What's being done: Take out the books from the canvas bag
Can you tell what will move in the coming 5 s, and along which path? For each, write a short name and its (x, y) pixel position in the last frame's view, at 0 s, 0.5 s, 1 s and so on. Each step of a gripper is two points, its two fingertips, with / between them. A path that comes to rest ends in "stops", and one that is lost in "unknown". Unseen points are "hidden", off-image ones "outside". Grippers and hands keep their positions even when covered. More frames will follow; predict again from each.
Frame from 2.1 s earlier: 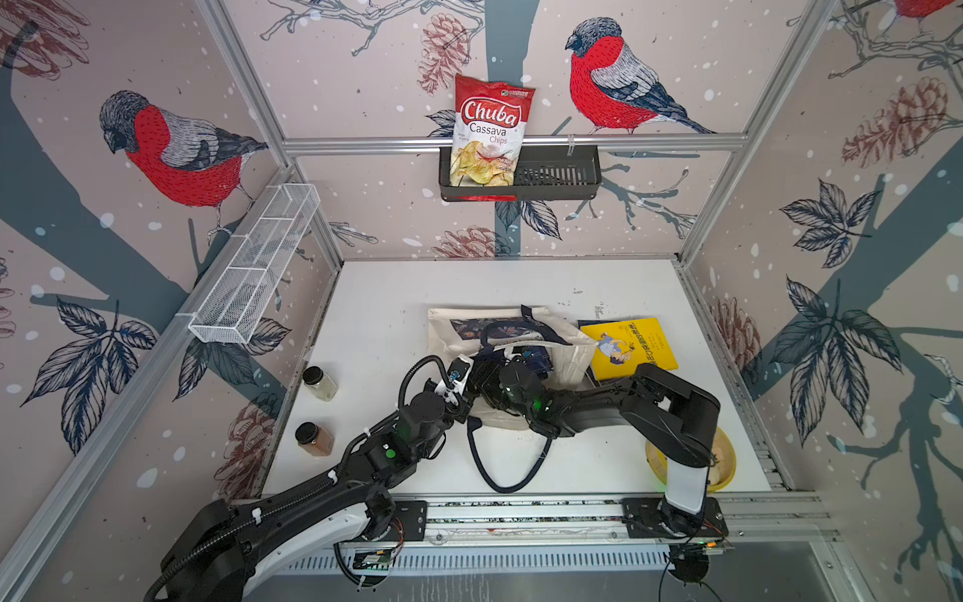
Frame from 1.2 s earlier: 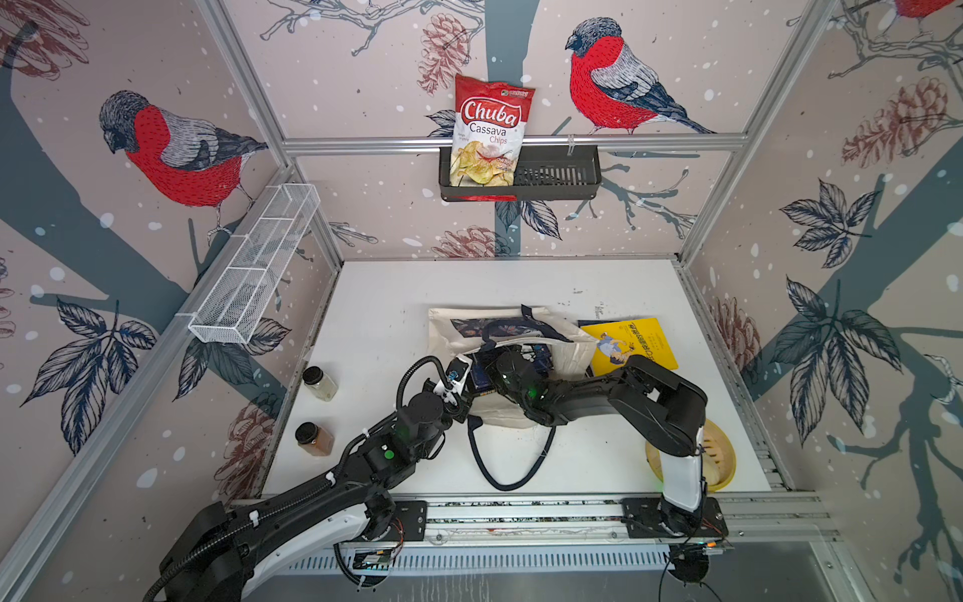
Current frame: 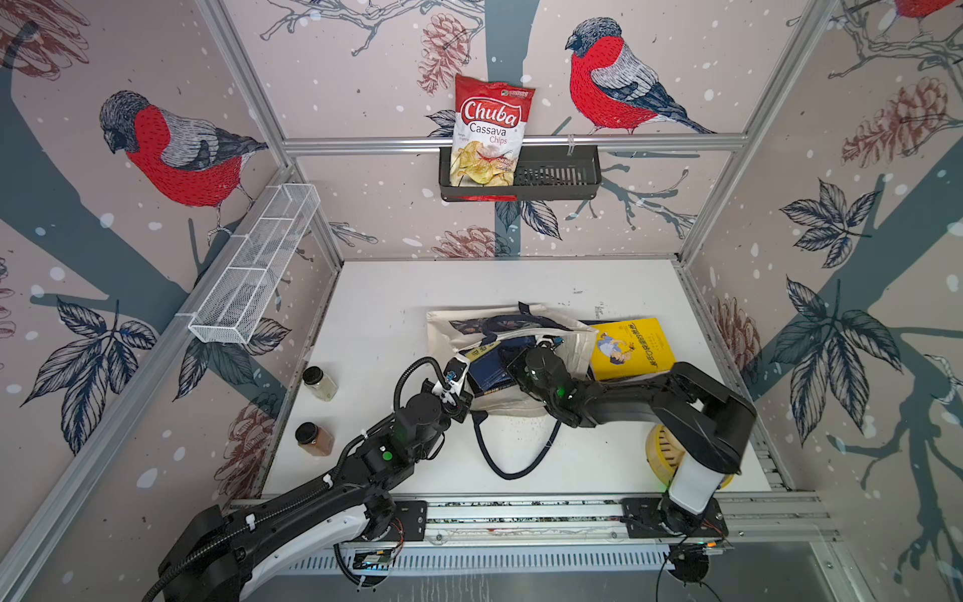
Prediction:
blue book with yellow label: (509, 360) (545, 352) (643, 319) (654, 333) (635, 339) (630, 346) stops
robot's right gripper: (500, 348)/(501, 351) (539, 350)/(542, 351) (661, 309)/(663, 312) (649, 326)/(650, 329) (631, 334)/(632, 338) (632, 331)/(637, 354) (635, 335)/(644, 371) (611, 339)/(625, 373) (531, 367)/(549, 386) (504, 361)/(521, 376) (508, 356)/(524, 371)

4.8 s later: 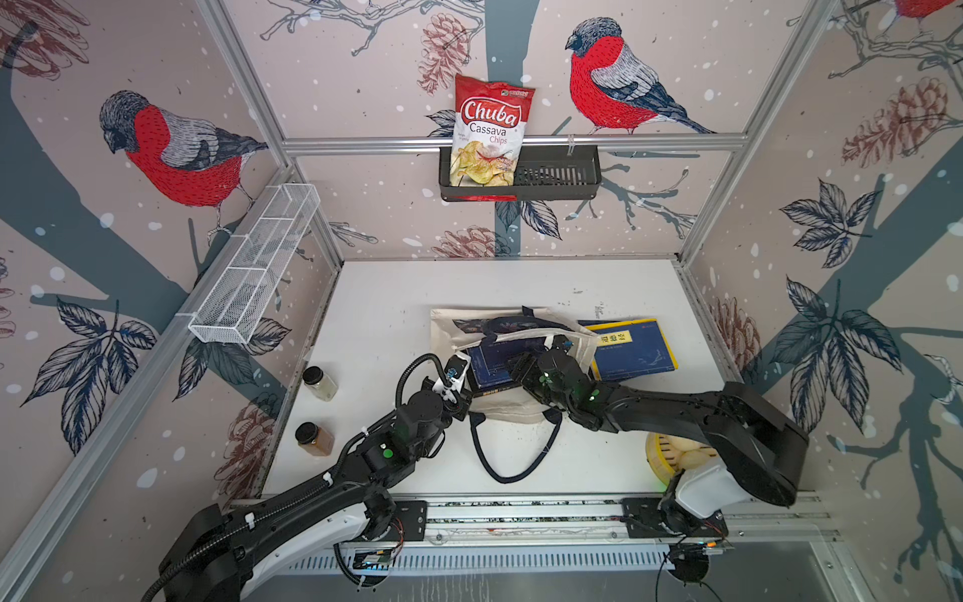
navy book with yellow label: (510, 360) (510, 360) (504, 357) (502, 353) (501, 350) (498, 345) (508, 344) (528, 338) (578, 316) (638, 310) (651, 320)
robot's right gripper: (505, 360)/(522, 375) (506, 356)/(523, 373) (503, 346)/(514, 360) (498, 341)/(507, 351) (500, 340)/(505, 346) (501, 336)/(502, 337) (504, 340)/(506, 341) (531, 348)/(533, 348) (582, 334)/(584, 335) (665, 315)/(666, 318) (659, 331)/(659, 333)

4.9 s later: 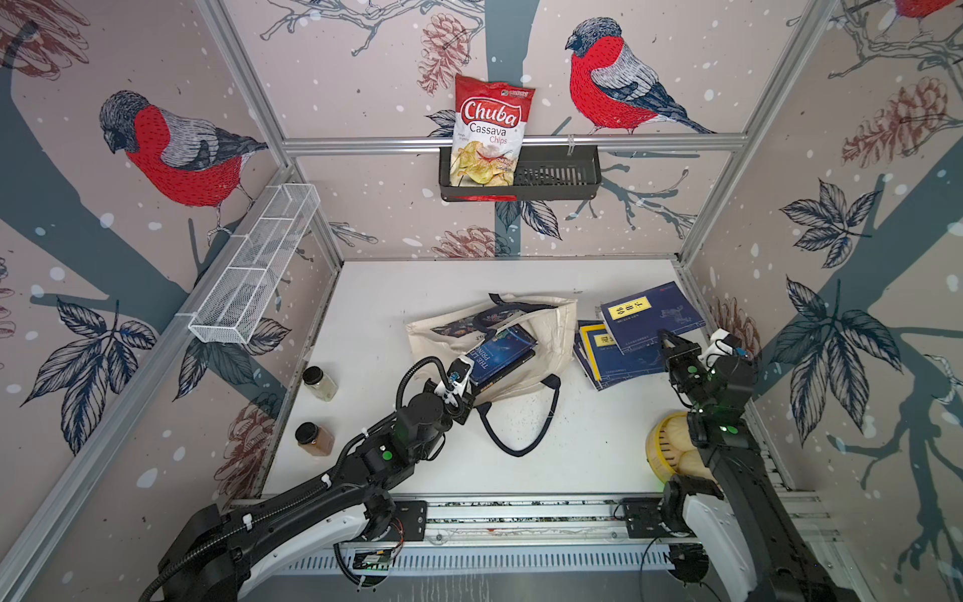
blue book with yellow label: (629, 349) (629, 349) (629, 350) (629, 352) (630, 358) (629, 363) (627, 375) (627, 387) (628, 396) stops
navy book with yellow label: (653, 318) (640, 339) (635, 350) (634, 352) (633, 358) (632, 362) (629, 370) (629, 381) (632, 394) (634, 402) (636, 403)
yellow book: (629, 348) (629, 348) (629, 349) (629, 350) (629, 355) (628, 360) (628, 370) (630, 379) stops
robot's left gripper: (468, 369)/(470, 370) (468, 369)/(470, 371) (477, 378)/(479, 380) (480, 382)/(482, 383) (480, 382)/(482, 384) stops
robot's right gripper: (660, 330)/(661, 333) (648, 348)/(649, 351) (645, 363)/(646, 366) (638, 361)/(640, 370) (637, 350)/(643, 375) (632, 349)/(641, 382) (632, 343)/(641, 377) (647, 354)/(655, 391) (643, 327)/(657, 361) (560, 334)/(580, 351) (515, 375)/(537, 387)

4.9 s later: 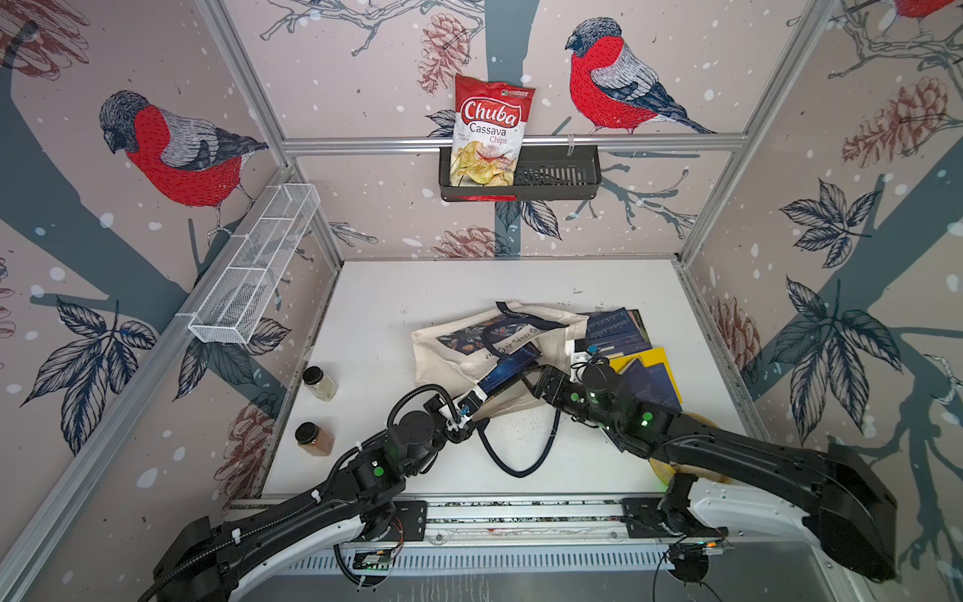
robot's right gripper: (520, 371)/(541, 383) (501, 374)/(521, 385) (506, 362)/(522, 374) (503, 354)/(517, 365) (504, 363)/(519, 377) (500, 349)/(513, 363) (498, 363)/(513, 379) (497, 353)/(509, 368) (496, 351)/(506, 365) (497, 338)/(509, 349) (499, 379)/(514, 393)

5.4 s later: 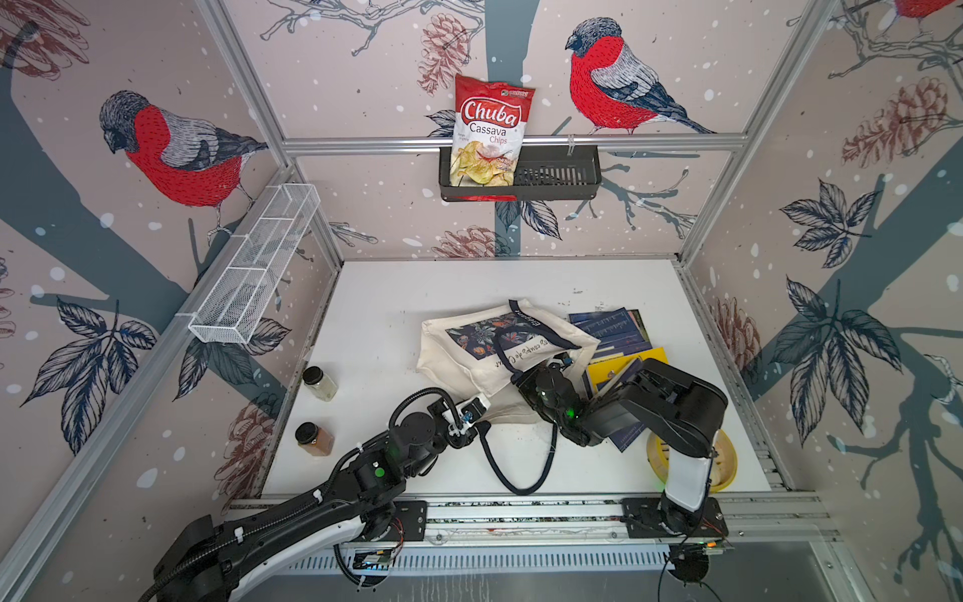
cream canvas bag: (504, 363) (497, 358) (490, 355) (484, 354) (487, 356) (503, 363) (512, 370) stops
robot's right gripper: (507, 362)/(517, 377) (504, 355)/(513, 369) (499, 353)/(505, 361) (493, 350)/(498, 354) (501, 348)/(506, 351) (528, 367)/(534, 371) (531, 395)/(540, 402) (528, 376)/(544, 391) (521, 393)/(532, 405) (523, 389)/(530, 397) (523, 372)/(526, 376)

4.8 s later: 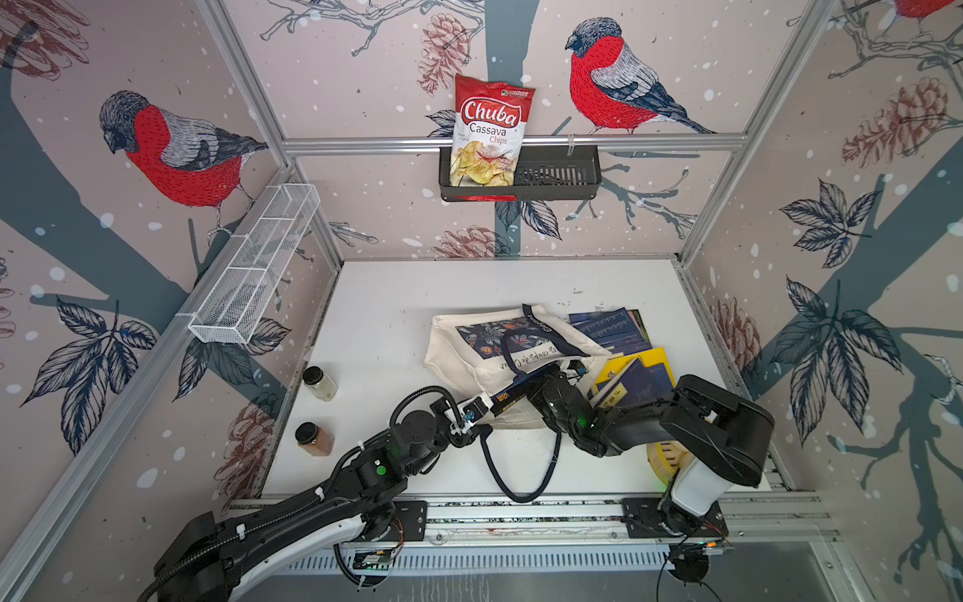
black book with orange title: (516, 378) (513, 376) (521, 379) (536, 361) (555, 319) (624, 272) (632, 278) (618, 310) (610, 316) (599, 307) (593, 303)
robot's left gripper: (483, 393)/(485, 395) (483, 393)/(485, 395) (482, 390)/(484, 392) (474, 379)/(476, 381) (464, 371)/(466, 372) stops
robot's right gripper: (526, 380)/(531, 386) (522, 372)/(525, 375) (532, 370)/(536, 373) (547, 352)/(551, 354) (560, 309)/(564, 309) (649, 257)/(651, 261) (649, 278)/(649, 282) (628, 322)/(630, 327) (633, 323)/(637, 338) (646, 312)/(653, 339) (627, 308)/(637, 337)

